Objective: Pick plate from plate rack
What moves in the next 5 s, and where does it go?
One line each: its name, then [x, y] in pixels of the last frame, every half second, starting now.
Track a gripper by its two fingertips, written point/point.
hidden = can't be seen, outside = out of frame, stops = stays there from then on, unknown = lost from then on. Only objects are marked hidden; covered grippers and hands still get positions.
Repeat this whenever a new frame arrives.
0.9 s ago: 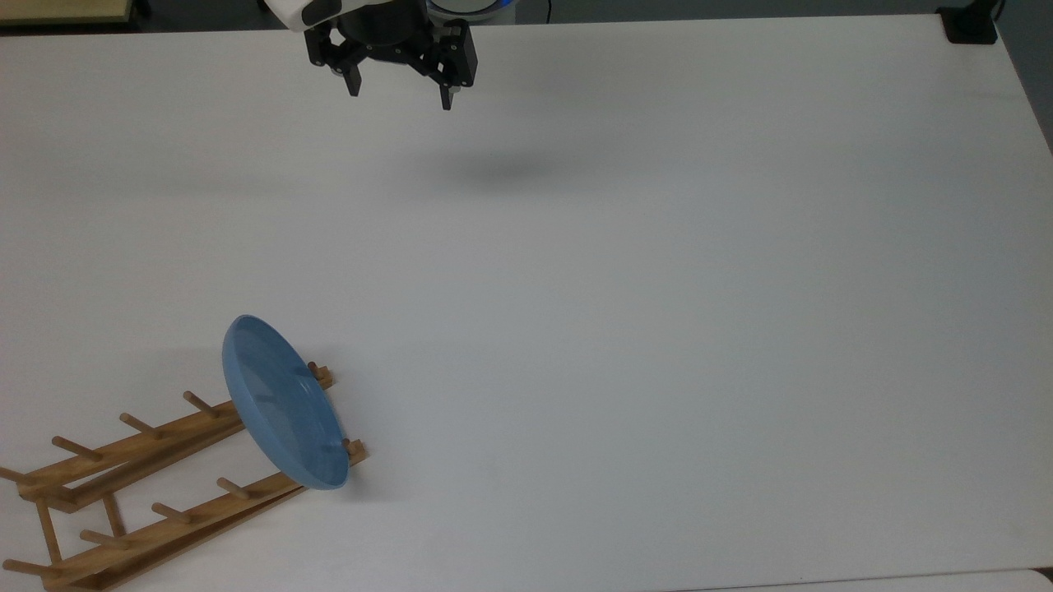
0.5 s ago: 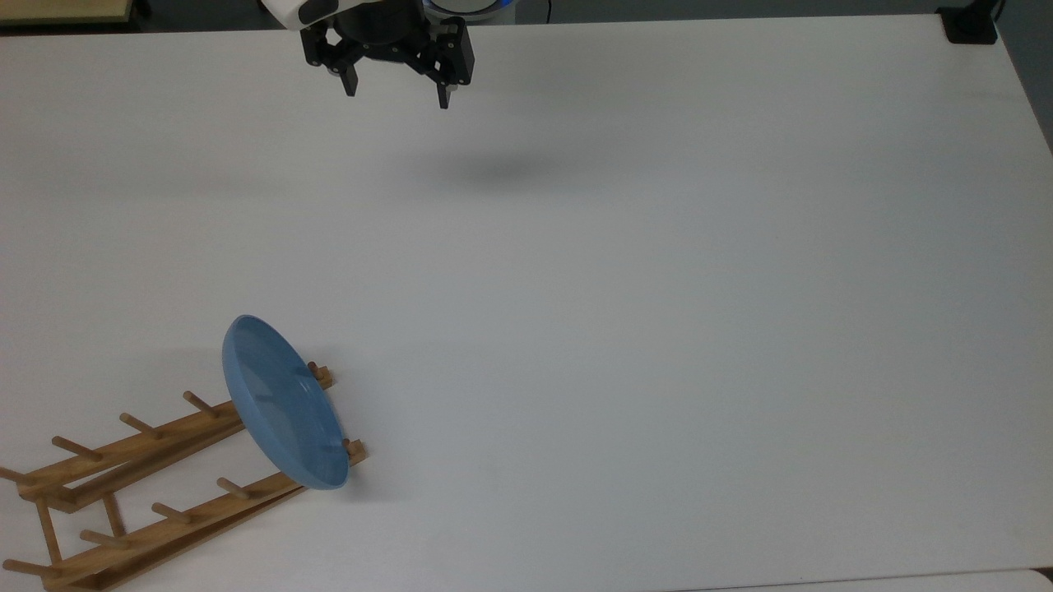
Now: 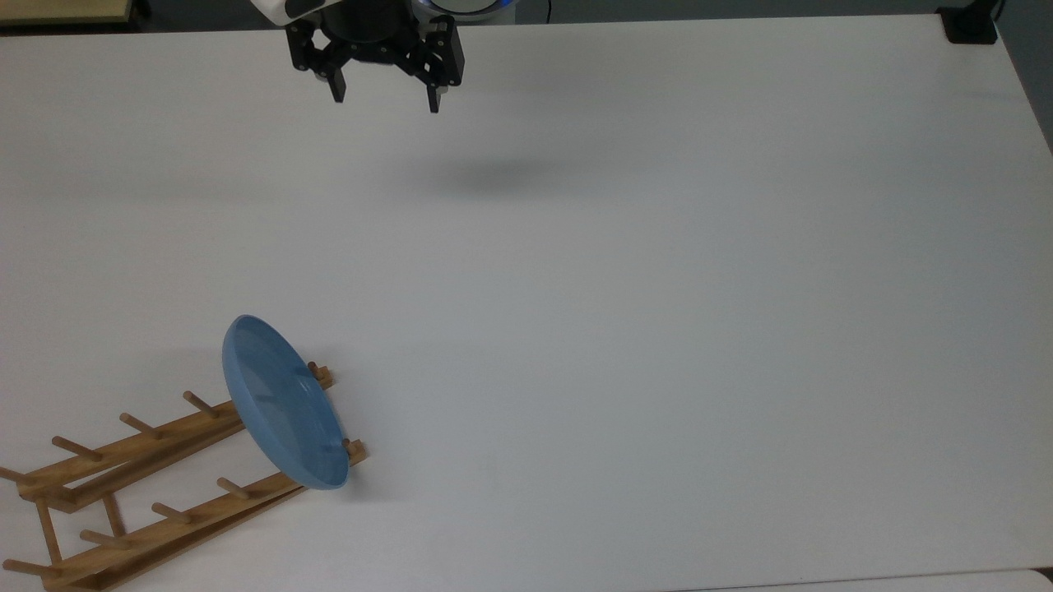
blue plate: [286, 403] [286, 403] [286, 403] [286, 403] [286, 403] [286, 403] [280, 421] [259, 421] [452, 406] [540, 232] [515, 173]
gripper: [344, 97]/[432, 106] [289, 159]/[376, 173] [247, 255]/[323, 273] [190, 324]/[258, 340] [201, 363]/[265, 378] [216, 375]/[236, 380] [214, 376]/[222, 378] [183, 343]/[191, 346] [368, 351]/[375, 353] [475, 220]/[481, 220] [449, 185]/[453, 184]

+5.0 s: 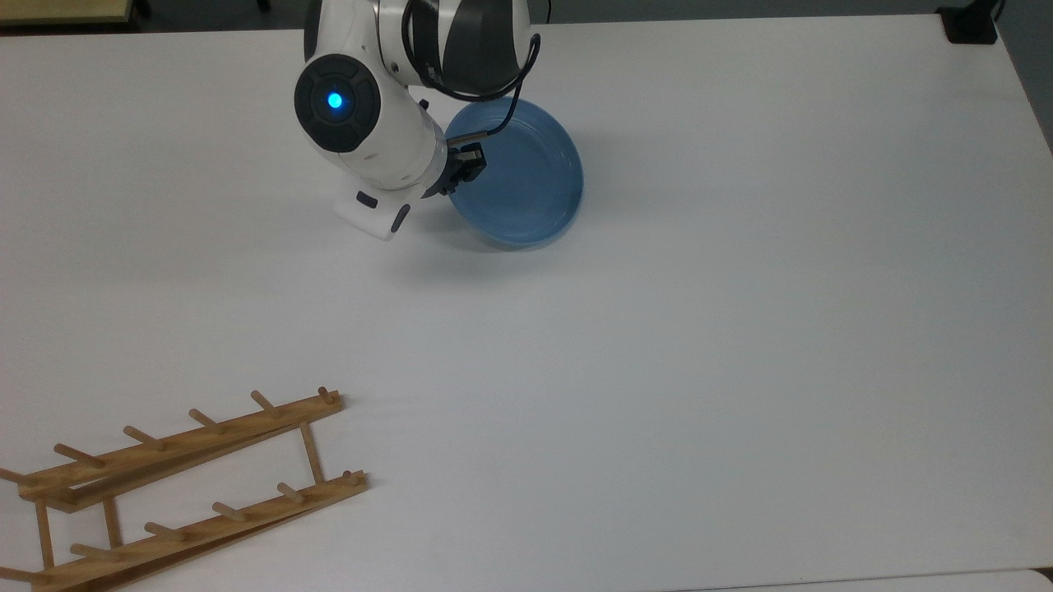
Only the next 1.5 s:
gripper: [448, 187]/[453, 185] [415, 200]/[456, 187] [387, 201]/[457, 188] [346, 127]/[431, 131]

